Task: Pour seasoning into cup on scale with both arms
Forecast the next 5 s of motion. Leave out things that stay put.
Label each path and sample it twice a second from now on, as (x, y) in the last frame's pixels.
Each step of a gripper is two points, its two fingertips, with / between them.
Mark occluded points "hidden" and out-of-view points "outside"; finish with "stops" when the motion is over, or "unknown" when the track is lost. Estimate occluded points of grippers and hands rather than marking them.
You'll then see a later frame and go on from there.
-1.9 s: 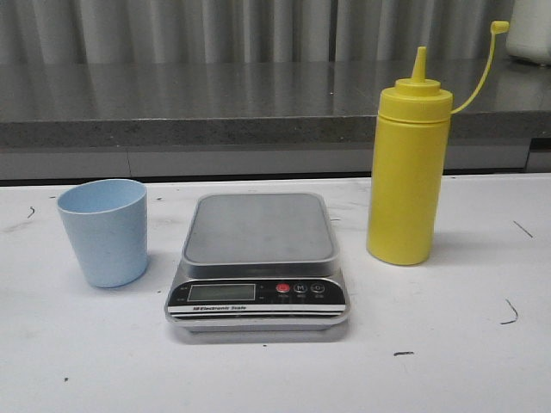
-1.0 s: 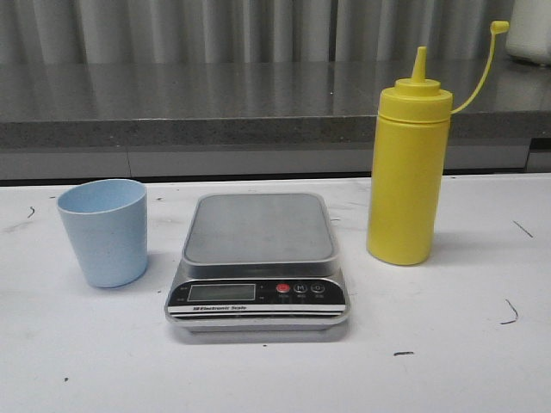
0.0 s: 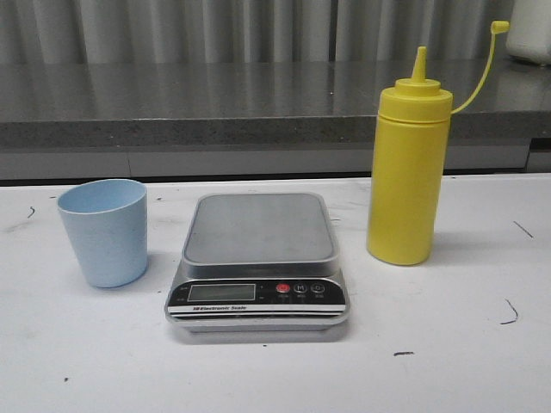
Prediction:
light blue plastic cup: (106, 232) (106, 232) (106, 232) (106, 232) (106, 232) (105, 232) (105, 232) (103, 230) (144, 178) (231, 119) (255, 158)
robot's left gripper: outside outside outside outside outside (16, 150)/(65, 152) (52, 195)/(91, 197) (62, 212)/(83, 213) (93, 173)/(95, 173) (213, 87)/(215, 87) (227, 148)/(229, 148)

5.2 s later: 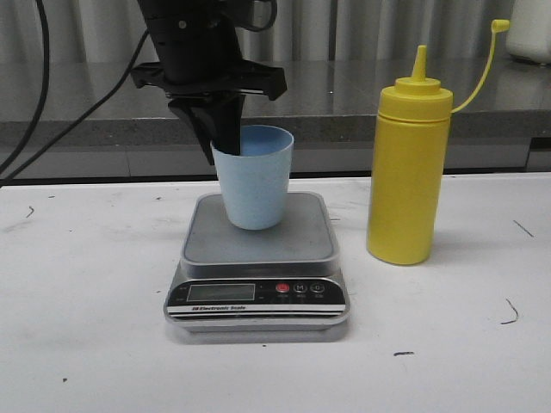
robot's left gripper: (225, 156)/(226, 156) (211, 153)/(239, 158) (164, 3)/(201, 1) outside outside stops
robot's right gripper: outside outside outside outside outside outside outside outside (457, 173)/(523, 159) (411, 194)/(474, 188) (394, 188)/(453, 183)

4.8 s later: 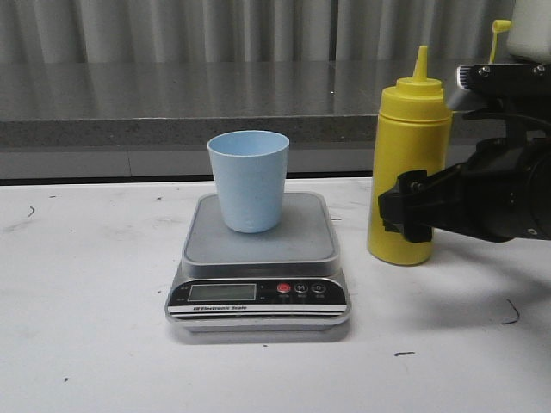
yellow squeeze bottle: (409, 168) (409, 168) (420, 157) (422, 101) (423, 19) (397, 45) (387, 56) (379, 52) (379, 62) (422, 39) (492, 9)
robot's right gripper: (399, 199)/(460, 194) (375, 180)/(432, 177) (376, 184)/(421, 181) (392, 132)/(436, 116) (408, 40)/(441, 14) (392, 90)/(404, 48) (412, 102)/(404, 58) (398, 71)/(377, 29) (395, 78)/(377, 35) (425, 87)/(443, 43) (478, 14)/outside

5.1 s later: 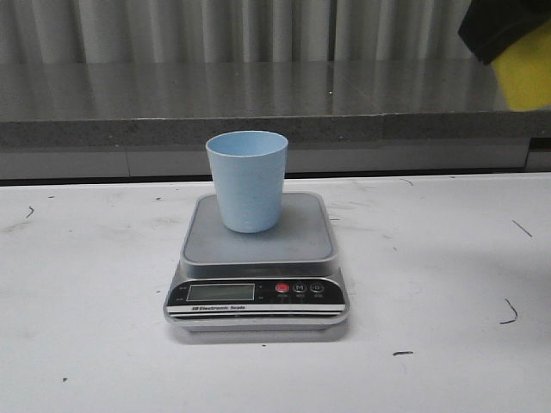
yellow squeeze bottle: (507, 3) (507, 77) (477, 124) (456, 158) (458, 165) stops
robot's right gripper: (482, 30)/(531, 10) (483, 102)/(532, 89) (433, 149)/(476, 141) (415, 184)/(455, 175) (416, 201)/(466, 193) (482, 223)/(547, 213) outside outside outside stops

